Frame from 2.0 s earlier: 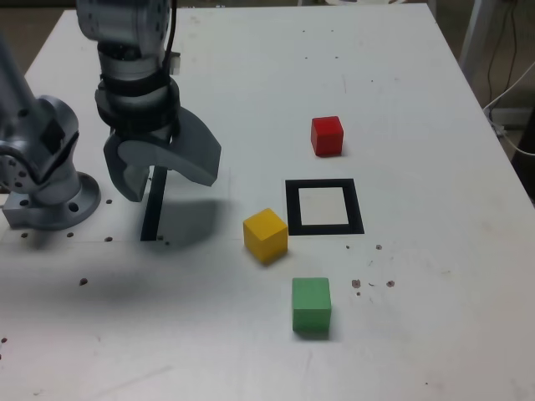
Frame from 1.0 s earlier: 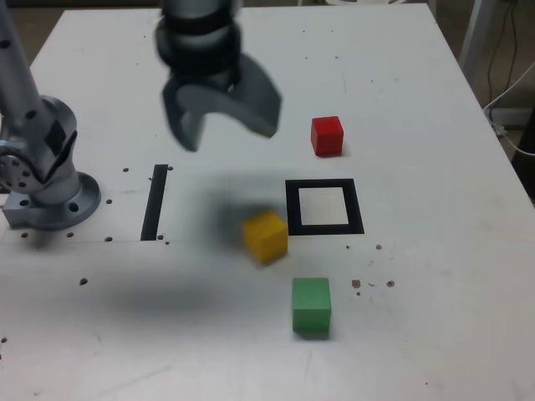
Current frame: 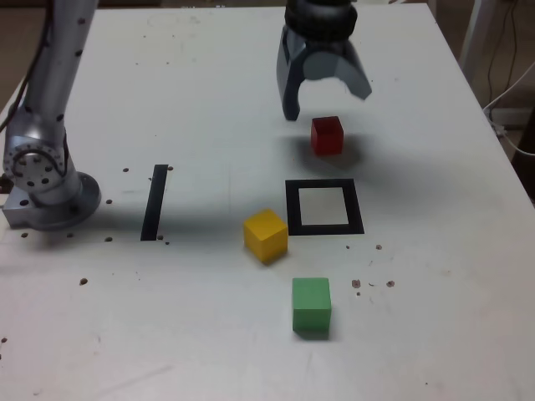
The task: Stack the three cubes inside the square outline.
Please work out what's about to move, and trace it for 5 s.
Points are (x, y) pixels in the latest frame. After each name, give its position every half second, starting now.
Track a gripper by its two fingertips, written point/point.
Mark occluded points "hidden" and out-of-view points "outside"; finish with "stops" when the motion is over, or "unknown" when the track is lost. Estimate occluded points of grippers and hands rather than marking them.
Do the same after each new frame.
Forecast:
red cube: (327, 136) (327, 135) (327, 134) (328, 133) (326, 157) (323, 187) (322, 194) stops
gripper: (355, 116)/(294, 112) (348, 148)/(297, 143) (335, 150)/(306, 148) (327, 140)/(316, 139) (329, 146)/(324, 146) (316, 193)/(310, 193) (323, 204)/(309, 204) (370, 199)/(300, 197) (366, 169)/(291, 173) (309, 193)/(238, 212) (294, 230)/(229, 247)

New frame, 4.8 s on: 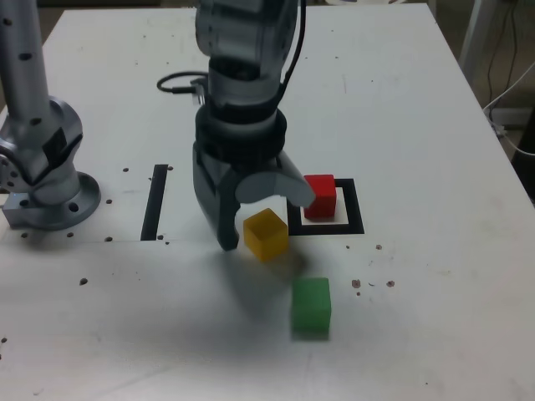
yellow cube: (266, 235) (266, 235) (264, 238) (268, 233) (260, 195) (290, 176) (322, 167) (326, 170) (324, 172) (321, 174) (320, 175)
gripper: (296, 214)/(228, 232) (287, 239)/(235, 252) (283, 243)/(242, 253) (272, 248)/(258, 252) (253, 211)/(241, 213) (293, 176)/(279, 176) (322, 181)/(309, 181) (328, 185)/(312, 185) (327, 188)/(308, 188) (371, 188)/(301, 185) (370, 180)/(296, 179)

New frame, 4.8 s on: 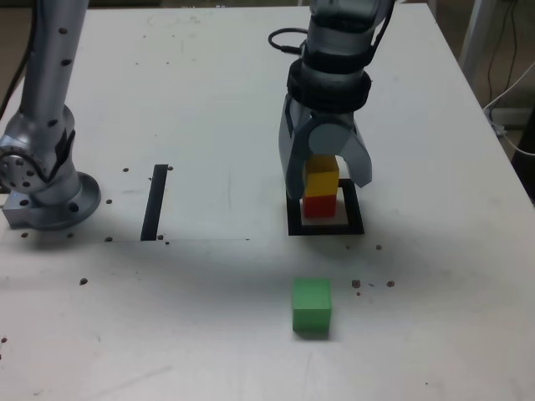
green cube: (311, 305) (311, 305) (311, 305) (311, 305) (309, 304) (305, 267) (301, 230) (322, 147) (322, 136) (323, 147) (321, 150)
gripper: (370, 189)/(298, 186) (344, 190)/(265, 194) (356, 282)/(267, 289) (344, 327)/(276, 329) (327, 318)/(281, 317) (317, 312)/(304, 312) (299, 241)/(289, 241) (324, 146)/(315, 145) (313, 152)/(304, 151) (339, 164)/(308, 162) (377, 164)/(301, 158)

